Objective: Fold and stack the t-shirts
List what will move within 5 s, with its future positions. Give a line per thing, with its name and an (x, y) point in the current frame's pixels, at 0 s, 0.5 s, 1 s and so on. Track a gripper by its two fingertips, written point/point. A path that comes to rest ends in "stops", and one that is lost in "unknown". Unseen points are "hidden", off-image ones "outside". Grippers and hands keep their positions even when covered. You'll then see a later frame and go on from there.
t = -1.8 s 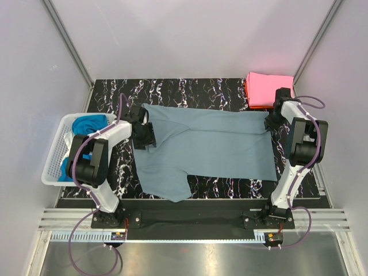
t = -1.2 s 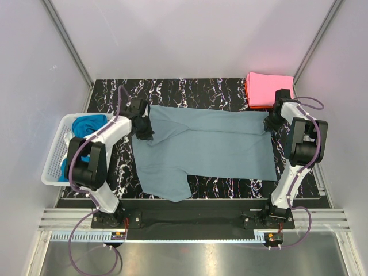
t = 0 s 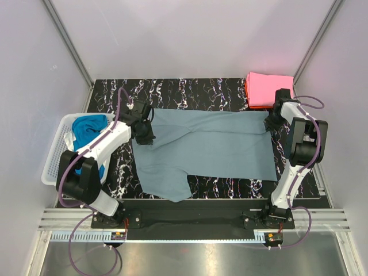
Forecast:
robot's left gripper: (151, 143)/(151, 143) (150, 147)/(150, 147) (152, 154)/(155, 154) (150, 124)/(158, 122) (150, 124)/(158, 121) (159, 110)/(167, 106) (159, 114)/(166, 110) (157, 112)/(164, 108) (145, 99)/(154, 94) (141, 151)/(152, 149) (129, 150)/(140, 145)
robot's right gripper: (268, 130)/(268, 130) (271, 130)/(271, 130) (273, 131)/(273, 131) (273, 134)/(273, 134) (275, 140)/(276, 141) (277, 121)/(278, 122) (274, 127)/(275, 127) (274, 125)/(275, 126) (277, 113)/(280, 117) (212, 153)/(219, 155) (178, 187)/(187, 184)

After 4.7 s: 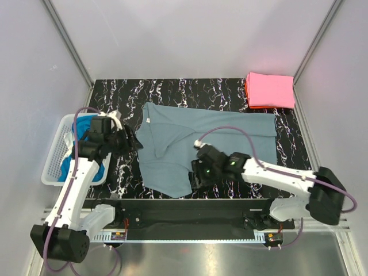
robot's left gripper: (131, 150)/(142, 146) (127, 148)/(136, 142) (112, 131)/(119, 122) (113, 136)/(120, 127) (113, 139)/(120, 130) (114, 136)/(121, 128) (125, 144)/(132, 136) (130, 147)/(139, 141) (147, 164)/(156, 161) (163, 168)/(171, 165) (166, 163)/(173, 161)
robot's right gripper: (193, 186)/(201, 184) (170, 194)/(177, 189) (161, 194)/(167, 186) (167, 190)/(167, 190) (164, 192)/(168, 186) (165, 196)/(168, 189) (168, 182)/(168, 182) (177, 166)/(178, 165) (188, 146)/(193, 145) (200, 144)/(206, 144) (208, 147)/(215, 147)

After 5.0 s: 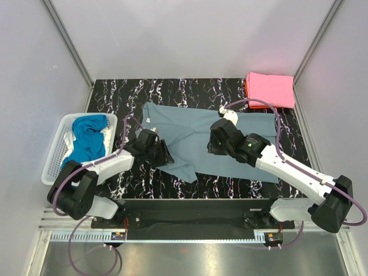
robot's left gripper: (167, 164)/(174, 161) (168, 166)/(175, 164) (166, 165)/(174, 164) (171, 164)/(174, 163) (172, 163)/(172, 163) (172, 146)/(172, 146) (164, 139)/(164, 139) (162, 139)/(162, 139) (158, 135)/(158, 135) (156, 128)/(156, 128) (158, 132)/(158, 132)
robot's right gripper: (208, 147)/(215, 147) (209, 146)/(216, 146) (210, 145)/(217, 145) (212, 147)/(219, 147) (215, 150)/(225, 152) (268, 148)/(275, 160) (279, 172)/(281, 182) (276, 172)/(278, 179) (278, 175)/(278, 175) (273, 172)/(276, 178) (270, 176)/(272, 183)

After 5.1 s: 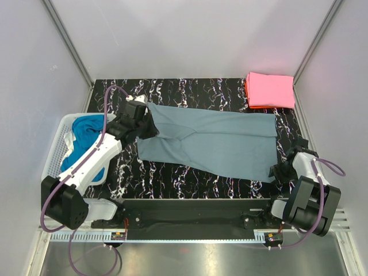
grey-blue t-shirt: (208, 140) (208, 140) (208, 140) (208, 138) (206, 134) (206, 132) stops
robot's left gripper: (158, 132)/(158, 132) (159, 131)/(159, 131) (159, 131)/(159, 131) (154, 121)/(154, 121) (151, 112)/(151, 112) (151, 108)/(151, 108) (150, 108)/(150, 108) (148, 106)/(148, 106) (147, 110)/(147, 110) (148, 108)/(148, 108) (151, 104)/(151, 104)
robot's right gripper: (270, 177)/(272, 183) (272, 179)/(274, 184) (274, 180)/(274, 180) (276, 175)/(276, 175) (279, 152)/(279, 152) (272, 142)/(272, 142) (273, 145)/(273, 145) (275, 141)/(275, 141) (274, 140)/(274, 140) (273, 134)/(275, 136) (272, 135)/(275, 139)

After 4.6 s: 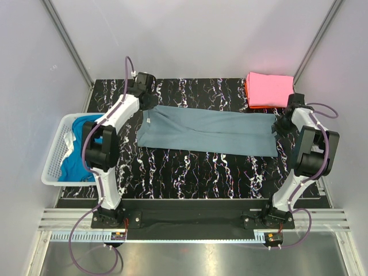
grey-blue t-shirt: (206, 131) (205, 130) (205, 129) (204, 129) (205, 131) (207, 137) stops
robot's left gripper: (149, 107)/(149, 107) (151, 104)/(151, 104) (156, 97)/(158, 97) (146, 107)/(157, 106) (142, 133)/(153, 132) (144, 141)/(155, 139) (158, 140)/(167, 138) (149, 142)/(159, 139) (146, 140)/(157, 137) (143, 137)/(153, 133) (141, 141)/(151, 136)
robot's right gripper: (273, 133)/(276, 136) (271, 135)/(275, 139) (264, 132)/(268, 135) (249, 131)/(253, 135) (251, 150)/(254, 153) (256, 159)/(259, 163) (242, 136)/(245, 139) (250, 154)/(252, 156) (254, 151)/(258, 155) (203, 103)/(208, 105) (177, 117)/(181, 117)

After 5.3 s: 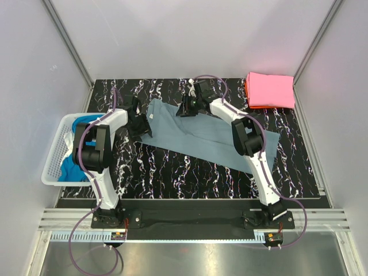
grey-blue t-shirt: (206, 139) (206, 139) (206, 139) (206, 139) (205, 139) (205, 139) (204, 138) (206, 134) (208, 131) stops
robot's left gripper: (141, 140)/(151, 136) (141, 141)/(151, 136) (140, 141)/(150, 136) (138, 141)/(148, 137) (137, 140)/(147, 136) (137, 140)/(147, 136) (145, 129)/(156, 125) (157, 117)/(167, 114) (165, 105)/(173, 99) (226, 129)/(226, 129) (245, 171)/(245, 171)
robot's right gripper: (177, 115)/(181, 116) (178, 118)/(179, 118) (182, 118)/(182, 118) (190, 116)/(190, 116) (196, 117)/(196, 117) (200, 120)/(201, 120) (204, 119)/(209, 120) (210, 116)/(215, 117) (216, 121)/(225, 123) (244, 121)/(251, 122) (252, 130)/(257, 131)

